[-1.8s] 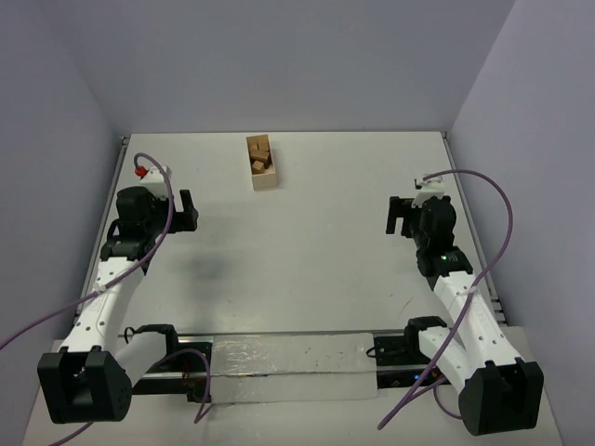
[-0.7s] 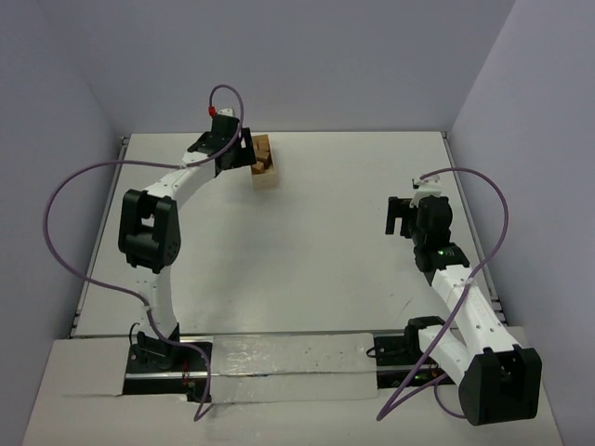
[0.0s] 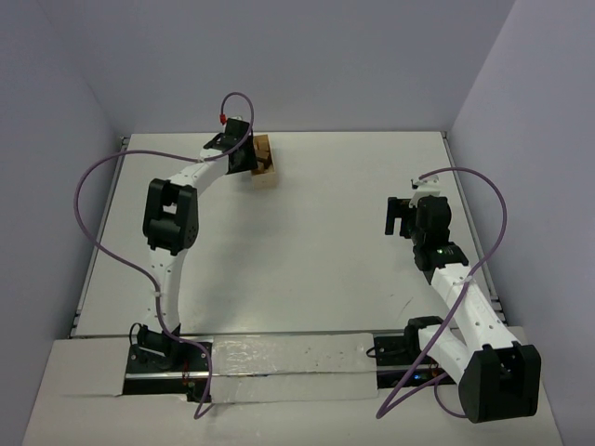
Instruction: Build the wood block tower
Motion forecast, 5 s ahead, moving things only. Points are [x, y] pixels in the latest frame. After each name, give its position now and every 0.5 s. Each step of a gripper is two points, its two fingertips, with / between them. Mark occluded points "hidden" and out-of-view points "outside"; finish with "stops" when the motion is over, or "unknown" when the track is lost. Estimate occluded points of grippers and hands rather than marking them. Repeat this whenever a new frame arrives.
open wooden box: [263, 162] [246, 170] [253, 202] [255, 221] [256, 230] [265, 244] [263, 242] [257, 237] [250, 224] [247, 194] [254, 173]
light wooden cube: [264, 147] hidden hidden hidden [278, 227] [289, 245] stops
long tan wooden block: [261, 155] [247, 166] hidden hidden [263, 221] hidden [294, 269] stops
robot's left gripper: [236, 170]/[252, 167] [236, 177]/[236, 177] [234, 198]/[234, 198] [234, 219]/[234, 219] [252, 230]/[252, 230] [260, 241]/[260, 241] [260, 239]/[260, 239] [250, 229]/[250, 229] [249, 221]/[249, 221] [239, 193]/[239, 193] [251, 180]/[251, 180]

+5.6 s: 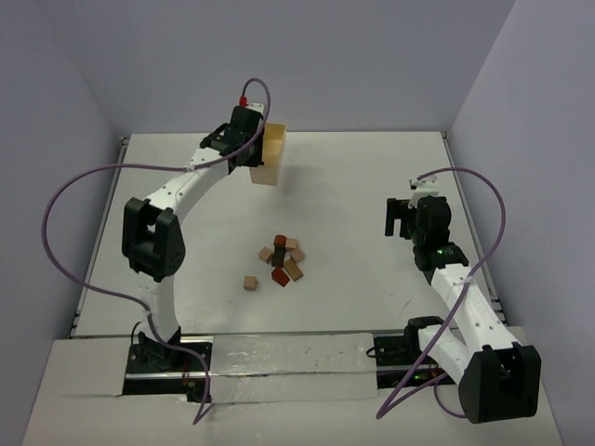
robot's left gripper: [255, 159]/[255, 159] [257, 163]/[257, 163] [256, 155]/[256, 155] [252, 147]/[259, 147] [243, 132]/[266, 132] [240, 129]/[263, 138] [239, 232]/[252, 253] [237, 252]/[248, 272] [250, 254]/[252, 274] [264, 237]/[262, 256] [265, 243]/[261, 261]
robot's right gripper: [390, 218]/[423, 217] [389, 221]/[421, 220] [387, 223]/[419, 221] [387, 224]/[419, 222] [387, 223]/[419, 222] [383, 216]/[416, 212] [375, 224]/[405, 216] [362, 238]/[390, 227] [360, 240]/[387, 229] stops

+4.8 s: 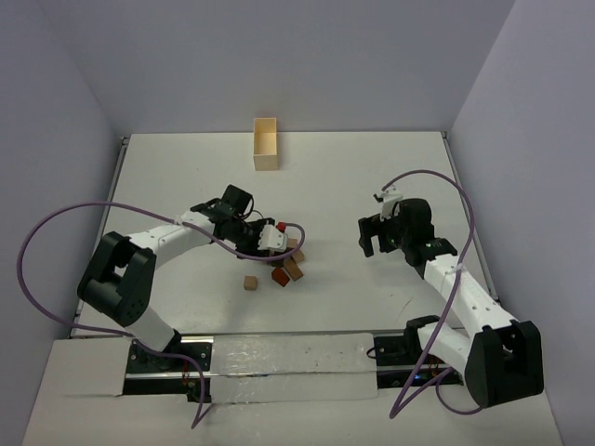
light wooden cube: hidden hidden hidden hidden [275, 216] [279, 218] hidden [278, 266] [279, 252] [280, 238] [280, 237]
light wooden cube: [297, 255] [297, 255] [297, 255] [297, 255] [297, 255] [298, 256] [303, 260] stops
dark brown arch block: [278, 256] hidden hidden hidden [279, 255] [278, 260] [269, 282] [261, 297] stops
reddish half-round block: hidden hidden [280, 241] [281, 240] [281, 240] [279, 245] [271, 266] [264, 282] stops
reddish triangular block: [280, 277] [280, 277] [280, 277] [280, 277] [280, 277] [280, 280] [279, 290] [278, 297] stops
robot's left gripper: [266, 239]/[263, 257] [265, 247]/[260, 265] [270, 250]/[264, 268] [268, 254]/[265, 264] [277, 209]/[276, 219] [286, 225]/[286, 234] [284, 254]/[283, 263] [280, 259]/[279, 268] [281, 236]/[281, 245] [281, 234]/[282, 243] [282, 224]/[282, 245]

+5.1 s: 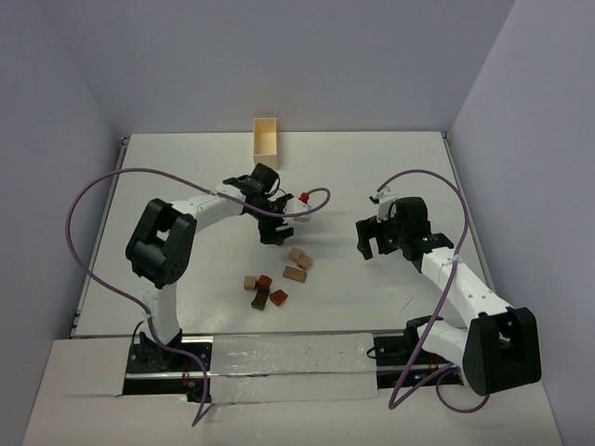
light wooden cube: [296, 255] [296, 255] [296, 255] [296, 255] [295, 253] [280, 244] [261, 234] [265, 235] [271, 236] [277, 237] [280, 237]
robot's left gripper: [283, 223]/[282, 244] [295, 214]/[293, 235] [298, 239]/[292, 260] [296, 247]/[291, 263] [297, 247]/[294, 257] [282, 236]/[281, 246] [256, 233]/[257, 242] [260, 233]/[262, 242] [267, 231]/[268, 240] [274, 232]/[275, 241] [278, 232]/[279, 241]

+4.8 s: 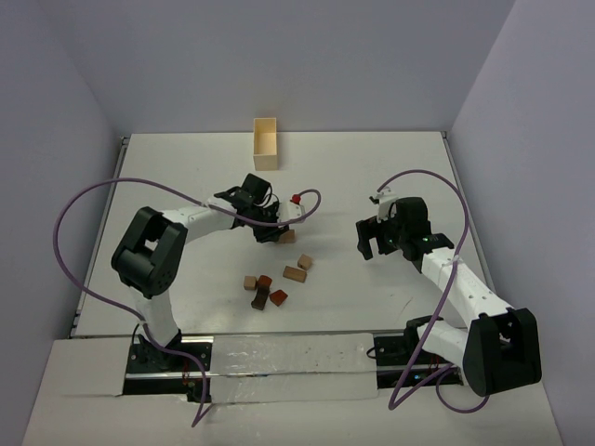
long tan wooden block: [295, 274] [295, 274] [295, 274] [295, 274] [295, 274] [295, 274] [295, 274] [295, 274] [293, 271] [289, 251] [287, 235]
robot's left gripper: [277, 232]/[278, 241] [279, 232]/[280, 241] [276, 232]/[279, 254] [275, 228]/[278, 251] [264, 231]/[266, 254] [281, 258]/[277, 279] [291, 263]/[286, 280] [293, 266]/[289, 281] [290, 266]/[288, 276] [284, 245]/[283, 255] [279, 231]/[280, 240]

